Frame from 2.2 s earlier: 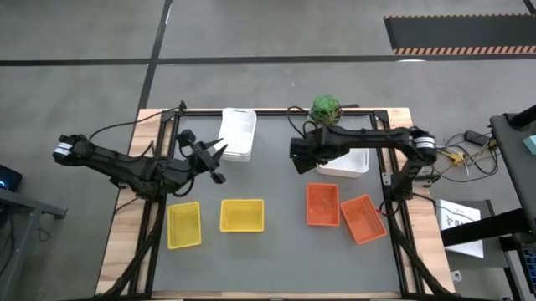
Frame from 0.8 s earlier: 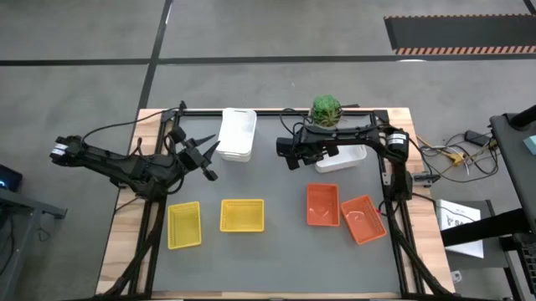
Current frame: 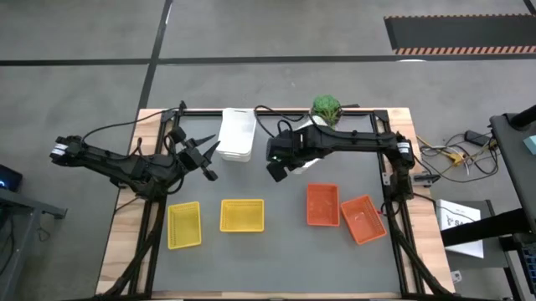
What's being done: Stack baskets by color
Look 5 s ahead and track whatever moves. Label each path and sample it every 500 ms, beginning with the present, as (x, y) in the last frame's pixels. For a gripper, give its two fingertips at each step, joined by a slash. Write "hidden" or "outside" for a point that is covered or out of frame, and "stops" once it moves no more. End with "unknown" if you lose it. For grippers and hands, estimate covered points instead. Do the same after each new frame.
white basket: (306, 144) (280, 131) (251, 119) (240, 116) (236, 123) (235, 128) stops
robot's left gripper: (215, 135)/(219, 140) (213, 133)/(216, 138) (207, 132)/(211, 137) (207, 132)/(211, 137) (208, 132)/(211, 137) (208, 133)/(212, 137) (211, 135)/(214, 140) (224, 149)/(227, 155) (244, 166)/(246, 172) (237, 193)/(239, 196) (198, 226)/(203, 228)
robot's right gripper: (289, 160)/(289, 160) (270, 159)/(270, 159) (248, 148)/(248, 148) (234, 144)/(234, 144) (236, 146)/(236, 146) (236, 147)/(237, 141) (248, 160)/(249, 154) (276, 197)/(276, 195) (278, 208)/(277, 205) (292, 172)/(292, 170) (304, 173)/(304, 171)

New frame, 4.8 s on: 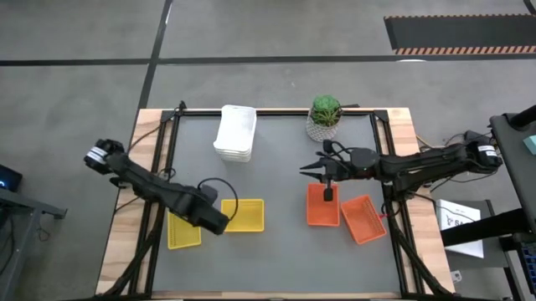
yellow basket: (184, 225) (184, 225) (184, 225) (180, 224) (179, 217) (184, 196) (207, 189) (227, 192) (238, 199) (240, 204) (240, 208)
robot's left gripper: (207, 217)/(211, 220) (195, 225)/(200, 227) (193, 226)/(204, 231) (189, 223)/(201, 227) (193, 224)/(195, 224) (187, 207)/(187, 207) (215, 203)/(215, 203) (231, 210)/(231, 210) (240, 216)/(240, 216) (244, 226)/(244, 226) (244, 228)/(244, 228)
robot's right gripper: (299, 171)/(299, 169) (307, 173)/(307, 170) (309, 168)/(309, 165) (309, 163)/(309, 161) (309, 163)/(309, 161) (312, 172)/(312, 170) (315, 173)/(315, 171) stops

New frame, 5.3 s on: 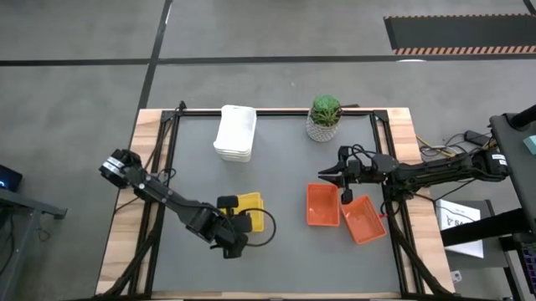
yellow basket: (240, 210) (240, 212) (241, 216) (241, 216) (241, 216) (239, 213) (231, 199) (230, 193) stops
yellow basket: (242, 215) (242, 216) (241, 217) (241, 217) (241, 217) (239, 213) (231, 200) (230, 194) stops
robot's left gripper: (244, 228)/(244, 228) (244, 227)/(244, 230) (246, 218)/(247, 227) (255, 207)/(255, 215) (252, 199)/(252, 207) (240, 209)/(240, 210) (224, 189)/(224, 190) (248, 186)/(248, 186) (243, 183)/(243, 183) stops
robot's right gripper: (318, 175)/(318, 173) (318, 176)/(318, 174) (318, 176)/(318, 174) (318, 178)/(318, 176) (316, 182)/(316, 180) (315, 183)/(315, 181) (314, 180)/(314, 178) (308, 194)/(308, 192) (322, 209)/(322, 207) (338, 217)/(340, 216) (360, 237)/(364, 231)

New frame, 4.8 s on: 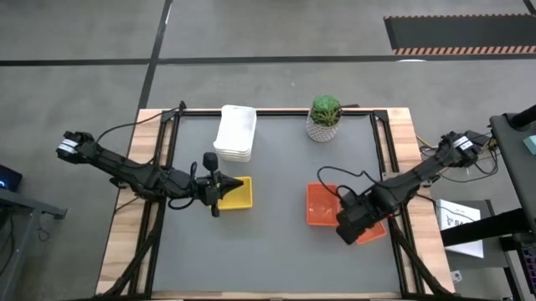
orange basket: (363, 219) (363, 219) (363, 219) (363, 219) (363, 213) (364, 206) (364, 199) (343, 191) (333, 192) (327, 196) (324, 202)
robot's right gripper: (355, 232)/(358, 230) (374, 246)/(374, 235) (371, 237)/(370, 227) (375, 245)/(373, 235) (370, 247)/(369, 239) (369, 243)/(369, 243) (365, 220)/(365, 220) (341, 210)/(341, 210) (326, 214)/(326, 214) (324, 216)/(324, 216) (321, 221)/(321, 221)

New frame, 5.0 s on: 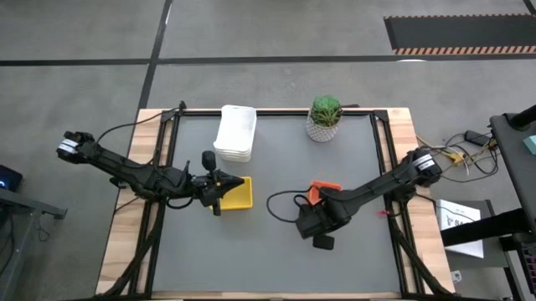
robot's left gripper: (243, 180)/(243, 180) (243, 180)/(243, 180) (245, 183)/(245, 183) (242, 204)/(242, 204) (218, 189)/(218, 189) (210, 184)/(210, 184) (205, 177)/(205, 177) (204, 178)/(204, 178) (208, 183)/(208, 183) (210, 185)/(210, 185) (213, 186)/(213, 186)
robot's right gripper: (321, 221)/(321, 221) (319, 222)/(320, 216) (296, 207)/(296, 207) (293, 179)/(293, 179) (315, 166)/(315, 166) (329, 164)/(329, 164) (338, 163)/(338, 163) (338, 166)/(338, 166) (337, 167)/(337, 167) stops

